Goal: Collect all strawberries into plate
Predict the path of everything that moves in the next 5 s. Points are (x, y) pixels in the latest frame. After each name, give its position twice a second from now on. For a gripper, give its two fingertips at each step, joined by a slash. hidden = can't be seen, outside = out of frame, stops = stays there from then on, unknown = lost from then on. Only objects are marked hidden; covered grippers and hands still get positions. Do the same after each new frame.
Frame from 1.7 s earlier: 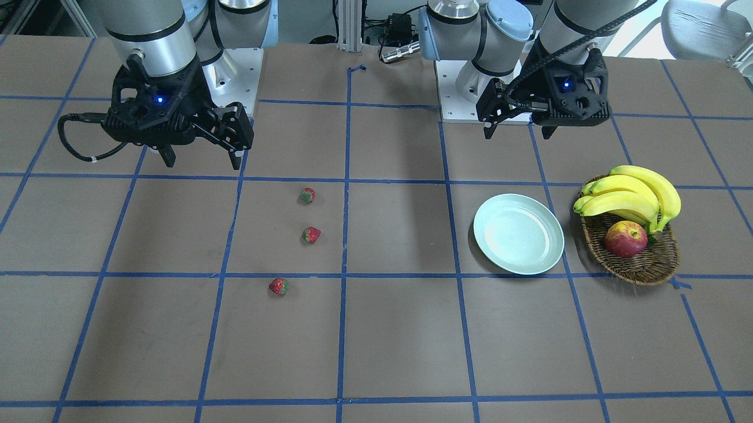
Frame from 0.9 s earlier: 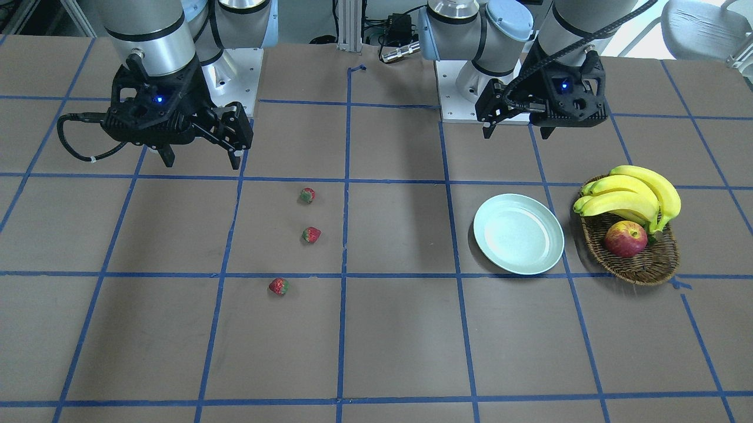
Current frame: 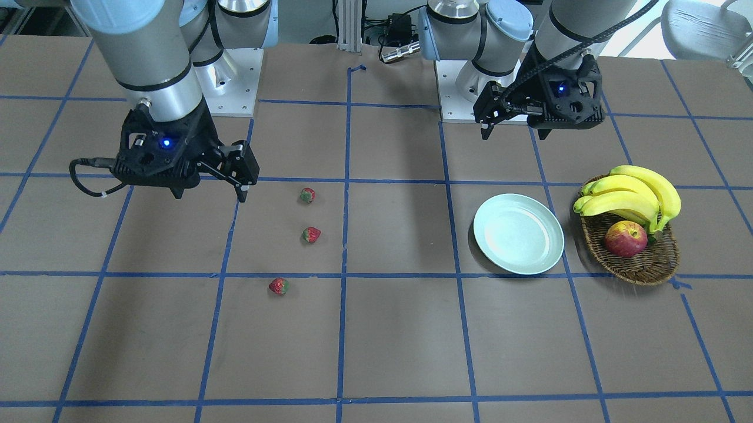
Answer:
robot's right gripper: (242, 198)/(184, 194) (262, 246)/(211, 238) (282, 276)/(238, 268) (290, 289)/(250, 279) (291, 289)/(257, 282) (285, 289)/(267, 285) (302, 282)/(284, 279) (373, 253)/(355, 251) (392, 241)/(374, 241) (394, 240)/(366, 238) (375, 247)/(334, 246)

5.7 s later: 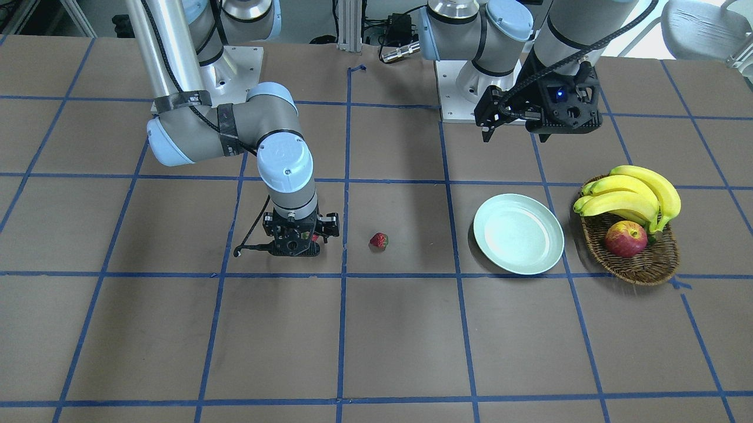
red strawberry: (313, 236) (323, 236) (333, 236) (361, 241) (398, 249) (400, 251) stops
robot's left gripper: (538, 139)/(487, 139) (538, 139)/(487, 139) (538, 139)/(486, 139) (538, 136)/(486, 137) (538, 137)/(486, 137) (538, 140)/(486, 140) (538, 143)/(487, 143) (537, 143)/(486, 144) (537, 144)/(485, 145) (536, 147)/(485, 147) (535, 156)/(485, 157)
robot's right gripper: (325, 239)/(288, 239) (315, 240)/(297, 239) (323, 240)/(308, 239) (374, 237)/(359, 236) (411, 253)/(396, 252) (412, 255)/(392, 252) (415, 252)/(374, 248) (361, 218)/(319, 212) (329, 206)/(291, 198) (320, 206)/(293, 200) (316, 206)/(306, 204)

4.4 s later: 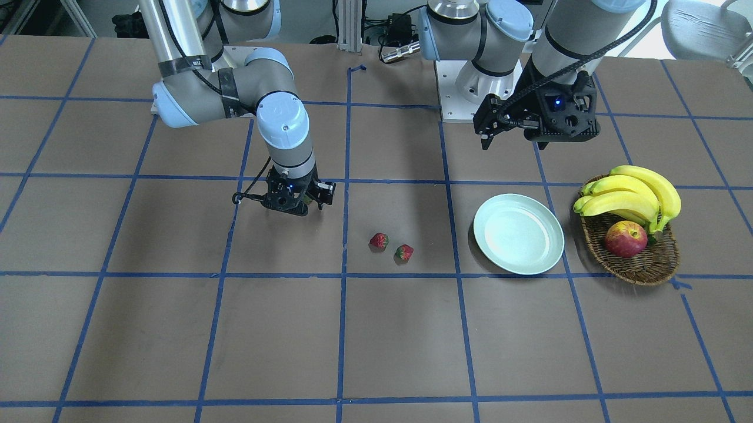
robot's left gripper: (536, 146)/(485, 147) (535, 156)/(485, 156) (536, 156)/(485, 156) (536, 156)/(485, 156) (536, 155)/(485, 156) (535, 155)/(484, 155) (534, 157)/(483, 157) (533, 156)/(483, 157) (531, 159)/(482, 160) (510, 173)/(463, 174) (463, 200)/(420, 197)
robot's right gripper: (322, 206)/(292, 199) (314, 205)/(304, 203) (341, 213)/(331, 211) (383, 226)/(373, 224) (407, 235)/(397, 233) (407, 238)/(397, 236) (409, 239)/(392, 235) (416, 230)/(378, 221) (392, 220)/(350, 210) (318, 206)/(272, 196) (239, 182)/(183, 172)

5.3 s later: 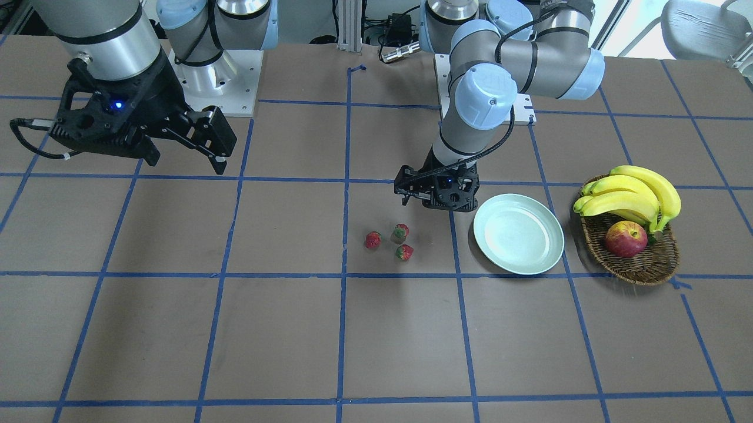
red strawberry with green top: (401, 233) (401, 233) (402, 232) (404, 232) (407, 231) (435, 223) (498, 206) (526, 209) (539, 221) (541, 224) (544, 227)
robot's left gripper: (446, 207)/(405, 203) (429, 214)/(391, 209) (422, 223)/(386, 218) (414, 228)/(390, 224) (409, 229)/(397, 227) (427, 220)/(415, 218) (499, 200)/(487, 197) (549, 203)/(538, 202) (541, 215)/(530, 214) (543, 218)/(506, 218) (476, 224)/(437, 225)
robot's right gripper: (221, 169)/(160, 161) (211, 158)/(145, 156) (210, 167)/(144, 165) stops

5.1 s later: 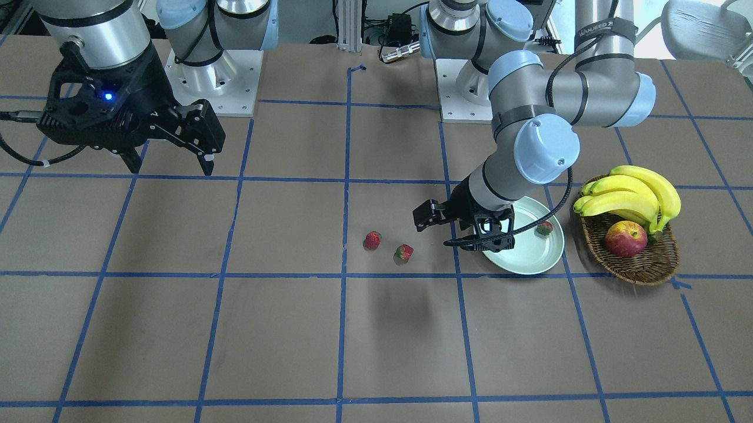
red strawberry: (404, 253) (404, 253) hidden hidden hidden hidden hidden hidden hidden (522, 224) (522, 224)
robot's left gripper: (460, 226)/(421, 228) (430, 230)/(396, 240) (424, 241)/(393, 257) (414, 251)/(398, 259) (429, 251)/(414, 258) (495, 230)/(479, 234) (525, 213)/(508, 215) (525, 212)/(507, 215) (529, 212)/(490, 218) (463, 222)/(426, 236) (412, 235)/(379, 255)

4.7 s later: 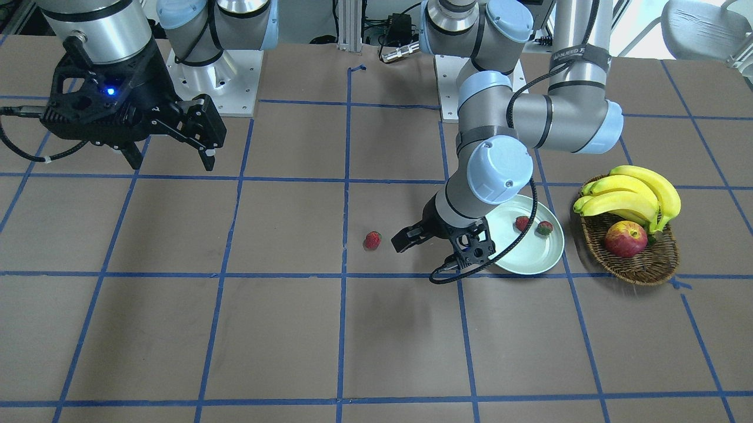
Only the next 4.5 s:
red strawberry: (373, 240) hidden hidden hidden hidden hidden hidden hidden (497, 220) (497, 216)
robot's left gripper: (437, 231)/(401, 247) (402, 238)/(370, 259) (390, 234)/(361, 254) (382, 238)/(368, 247) (402, 238)/(389, 245) (468, 223)/(454, 228) (516, 224)/(501, 227) (524, 218)/(503, 223) (546, 204)/(504, 214) (546, 172)/(493, 177)

